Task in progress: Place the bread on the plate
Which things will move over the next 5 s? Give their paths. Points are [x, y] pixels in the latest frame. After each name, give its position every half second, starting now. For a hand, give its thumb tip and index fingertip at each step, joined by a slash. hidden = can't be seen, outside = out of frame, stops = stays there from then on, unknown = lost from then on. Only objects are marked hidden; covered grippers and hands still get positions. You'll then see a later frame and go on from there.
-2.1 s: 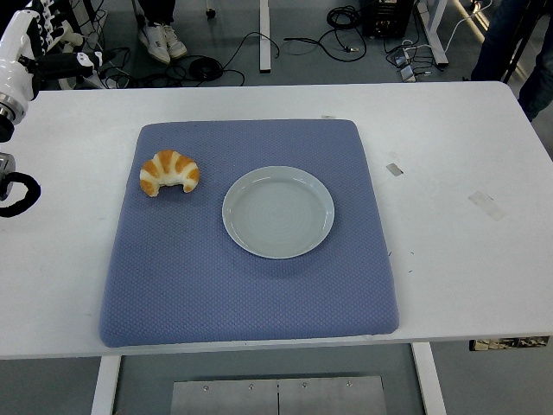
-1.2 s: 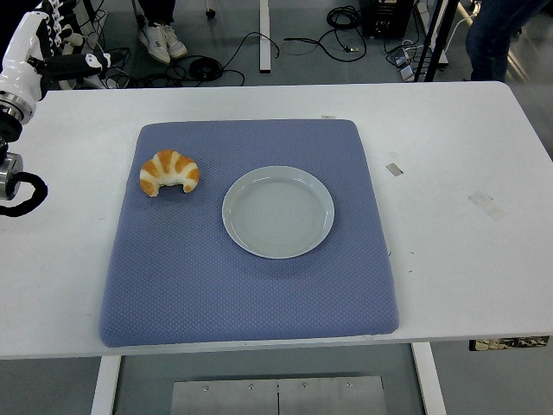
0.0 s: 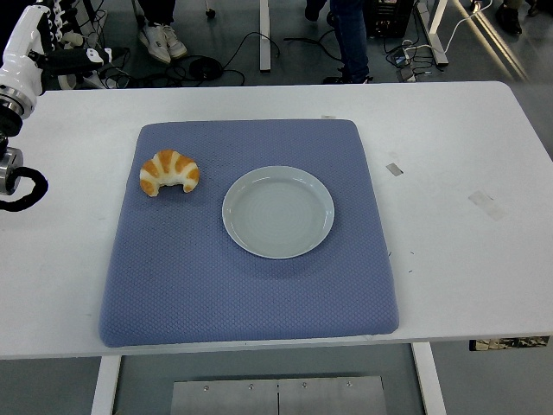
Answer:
white and black robot hand: [124, 52]/[76, 0] [124, 64]/[84, 1] [160, 104]/[133, 32] [177, 145]/[158, 71] [185, 167]/[180, 99] [175, 179]/[178, 121] [164, 183]/[171, 123] [160, 190]/[168, 126] [171, 188]/[180, 125] [174, 190]/[185, 144] [172, 189]/[183, 155]

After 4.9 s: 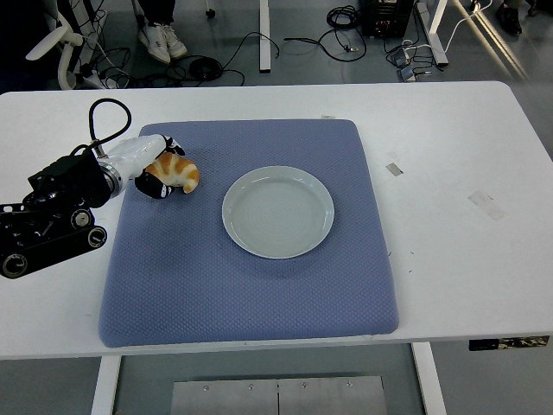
croissant bread: [169, 173] [167, 175] [163, 169] [198, 154] [249, 160] [267, 179] [269, 196] [269, 199] [265, 202] stops
white and black robot hand: [173, 190]/[184, 154] [171, 187]/[180, 157] [168, 180]/[175, 152] [201, 166]/[212, 138] [251, 173]/[266, 145] [267, 191]/[286, 165] [270, 207]/[289, 182] [269, 211]/[289, 183] [268, 215]/[297, 150] [270, 148]/[280, 69] [174, 73]/[151, 10]

